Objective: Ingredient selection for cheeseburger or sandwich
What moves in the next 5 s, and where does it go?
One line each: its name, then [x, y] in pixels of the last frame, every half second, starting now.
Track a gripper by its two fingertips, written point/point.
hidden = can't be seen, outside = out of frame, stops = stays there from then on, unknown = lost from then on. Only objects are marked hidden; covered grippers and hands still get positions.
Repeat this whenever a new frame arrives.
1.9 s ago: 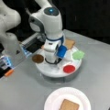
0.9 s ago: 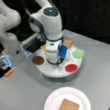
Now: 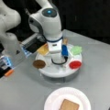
brown burger patty: [39, 64] [41, 66] [43, 68] [44, 69] [45, 70] stops
yellow cheese slice: [43, 51] [41, 53] [40, 55] [40, 56] stops
red tomato slice: [75, 65] [77, 62] [78, 59] [79, 58] [79, 57] stops
green lettuce leaf: [76, 50] [74, 48] [72, 47] [71, 46] [70, 46] stops
tan bread slice: [61, 43] hidden [54, 44] [53, 44] [52, 45] stops
gripper: [58, 63]/[58, 53] [60, 63]/[57, 54] [63, 62]/[56, 55] [63, 62]/[56, 55] [64, 61]/[56, 55] [64, 61]/[56, 55] [63, 62]/[57, 54] [63, 62]/[57, 54] [63, 60]/[57, 52] [63, 59]/[58, 50] [63, 57]/[58, 48]

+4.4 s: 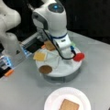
gripper: [63, 59]/[58, 50] [63, 58]/[57, 48] [62, 57]/[59, 47] [60, 55]/[62, 45] [56, 53]/[63, 44] [49, 54]/[59, 44] [44, 55]/[55, 44] [37, 61]/[48, 49] [37, 69]/[46, 56] [36, 73]/[43, 60] [37, 75]/[42, 62]

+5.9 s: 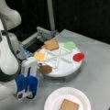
brown burger patty: [46, 70] [46, 70] [46, 70] [46, 70] [46, 70] [46, 70] [46, 69] [45, 68] [44, 68] [43, 68] [43, 68]
gripper: [39, 79]/[41, 66] [42, 77]/[44, 64] [42, 76]/[44, 63] [42, 75]/[44, 62] [42, 75]/[44, 62] [42, 74]/[44, 62] [42, 71]/[43, 66] [42, 69]/[43, 68] [40, 68]/[40, 67] [36, 68]/[37, 67] [38, 69]/[38, 68]

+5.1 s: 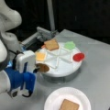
brown burger patty: [43, 68] [45, 72] [51, 80] [57, 88] [63, 96] [67, 103] [69, 106] [69, 107] [69, 108] [69, 108] [71, 105]
gripper: [38, 69]/[38, 68] [41, 72]/[41, 71] [47, 78]/[47, 77] [54, 90]/[54, 89] [58, 95]/[59, 94] [63, 102]/[64, 101] [65, 106]/[65, 105] [65, 106]/[65, 106] stops

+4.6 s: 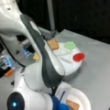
brown burger patty: [69, 108] [71, 104] stops
gripper: [65, 107]/[65, 106] [64, 108]/[66, 105] outside/[68, 101] outside/[69, 98] [58, 108]/[66, 92] [55, 101]/[64, 84] [55, 88]/[66, 74] [52, 81]/[64, 68] [53, 71]/[64, 59] [52, 64]/[63, 53] [51, 61]/[62, 51]

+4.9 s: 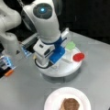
gripper: [51, 61]/[62, 51] [52, 59]/[63, 50] [53, 59]/[63, 50] [50, 56]/[60, 48] [50, 57]/[59, 48] [53, 59]/[62, 51] [54, 60]/[62, 51] [54, 60]/[62, 52] [54, 61]/[62, 52] [54, 61]/[62, 53] [54, 62]/[62, 53]

